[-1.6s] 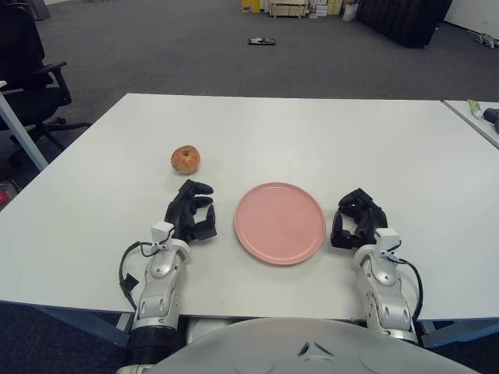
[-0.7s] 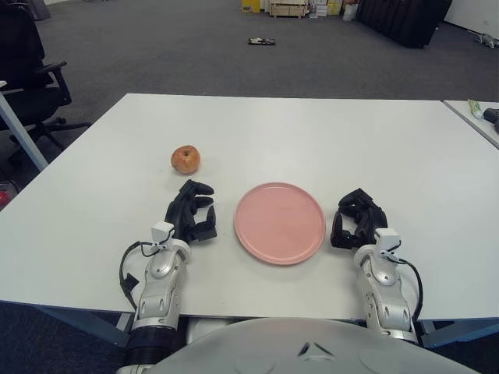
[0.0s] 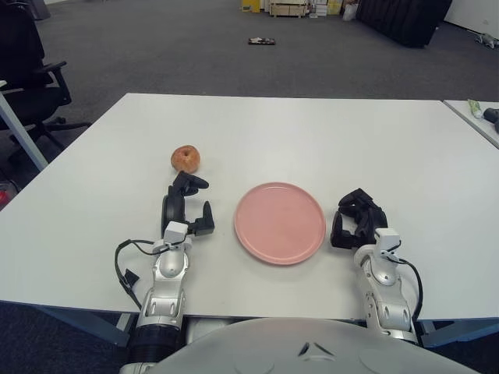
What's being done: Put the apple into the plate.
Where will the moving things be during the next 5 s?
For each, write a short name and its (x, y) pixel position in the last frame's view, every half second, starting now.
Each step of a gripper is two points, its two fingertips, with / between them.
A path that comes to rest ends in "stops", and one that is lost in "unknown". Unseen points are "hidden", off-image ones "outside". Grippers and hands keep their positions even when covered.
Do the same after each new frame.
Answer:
left gripper: (207, 201)/(208, 185) (208, 179)/(202, 154) (210, 162)/(196, 128) (212, 166)/(196, 125) (214, 170)/(196, 123) (215, 173)/(196, 121) (211, 173)/(191, 125) (207, 174)/(187, 128) (204, 173)/(187, 131) (203, 171)/(190, 135) (202, 170)/(193, 139)

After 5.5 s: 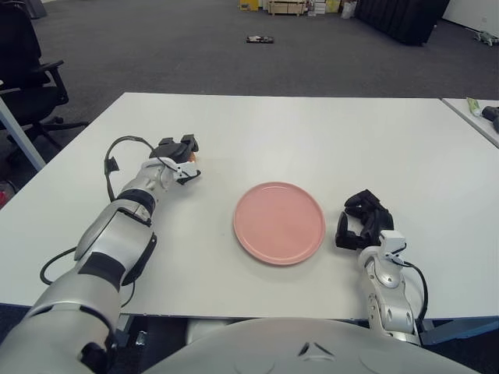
red apple: (182, 157) (179, 159) (176, 161) (173, 163) stops
left gripper: (200, 172)/(197, 150) (194, 171)/(196, 155) (189, 171)/(193, 160) (186, 171)/(191, 162) (186, 169)/(192, 158) (187, 166)/(195, 153) (188, 162)/(197, 148) (193, 150)/(203, 138) (201, 133)/(212, 125) (205, 131)/(216, 123) (196, 142)/(207, 132)

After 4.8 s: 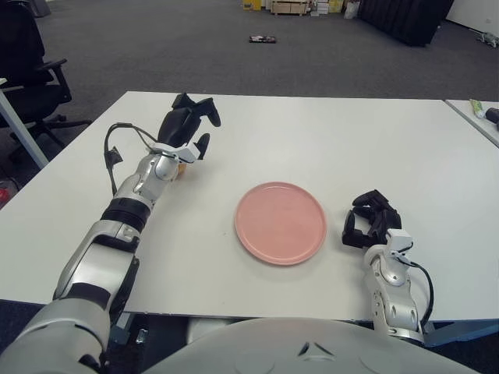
red apple: (172, 164) (170, 165) (172, 164) (172, 164) (173, 164) (177, 165) (180, 165) stops
left gripper: (207, 134)/(218, 125) (185, 149)/(193, 137) (179, 152)/(171, 132) (175, 156)/(158, 124) (174, 160)/(157, 127) (183, 164)/(168, 132) (191, 168)/(179, 135) (198, 172)/(188, 137) (202, 172)/(193, 138) (202, 172)/(193, 140) (200, 173)/(192, 143)

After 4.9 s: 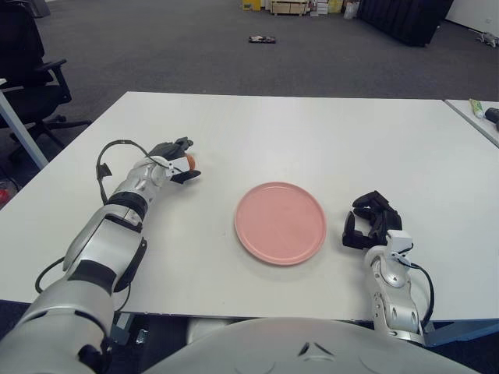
red apple: (182, 164) (180, 165) (178, 165) (179, 166) (179, 166) (180, 166) (181, 167) (182, 167) (181, 166) (181, 161) (181, 152)
left gripper: (200, 173)/(193, 143) (196, 176)/(190, 143) (193, 178)/(187, 143) (193, 179)/(188, 143) (193, 179)/(188, 146) (192, 179)/(191, 153) (190, 179)/(194, 155) (190, 179)/(195, 155) (190, 179)/(194, 154) (189, 174)/(194, 148) (189, 166)/(195, 138)
right gripper: (351, 211)/(353, 205) (353, 212)/(355, 206) (354, 213)/(357, 207) (356, 214)/(358, 208) (357, 215)/(360, 209) stops

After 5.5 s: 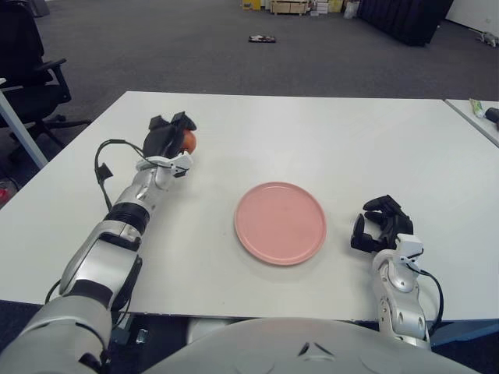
red apple: (182, 143) (198, 142) (219, 146) (249, 172) (259, 197) (261, 199) (261, 194) (264, 195) (269, 201) (272, 206) (274, 202)
pink plate: (280, 223) (280, 223) (280, 223) (280, 223) (280, 223) (281, 220) (282, 218) (285, 216) (290, 218) stops
left gripper: (189, 159)/(196, 128) (204, 159)/(213, 126) (222, 164)/(236, 130) (246, 191)/(269, 162) (253, 214)/(281, 192) (255, 213)/(282, 195) (256, 208)/(283, 190) (259, 210)/(285, 188) (269, 221)/(296, 185) (271, 228)/(301, 182) (266, 219)/(292, 168)

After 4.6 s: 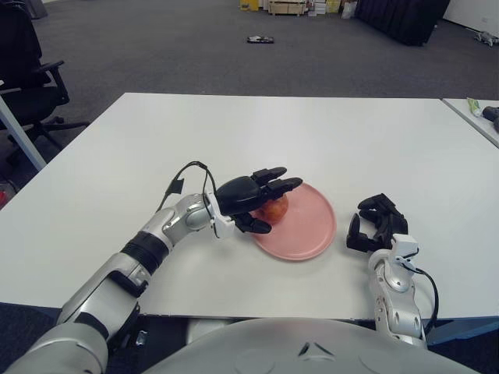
red apple: (272, 206) (274, 201) (275, 197) (274, 196) (273, 196) (272, 195) (271, 193) stops
left gripper: (271, 229)/(302, 181) (265, 216)/(290, 165) (251, 202)/(267, 154) (227, 185)/(230, 150) (221, 182)/(222, 159) (219, 182)/(221, 173) (218, 183)/(220, 177) stops
right gripper: (356, 213)/(358, 206) (356, 213)/(357, 206) (356, 213)/(357, 207) (356, 213)/(358, 207) (348, 211)/(350, 205) (337, 209)/(338, 202) (327, 206)/(327, 199) (320, 205)/(320, 197) (318, 204)/(319, 197) (317, 203)/(317, 196) (314, 203)/(315, 195)

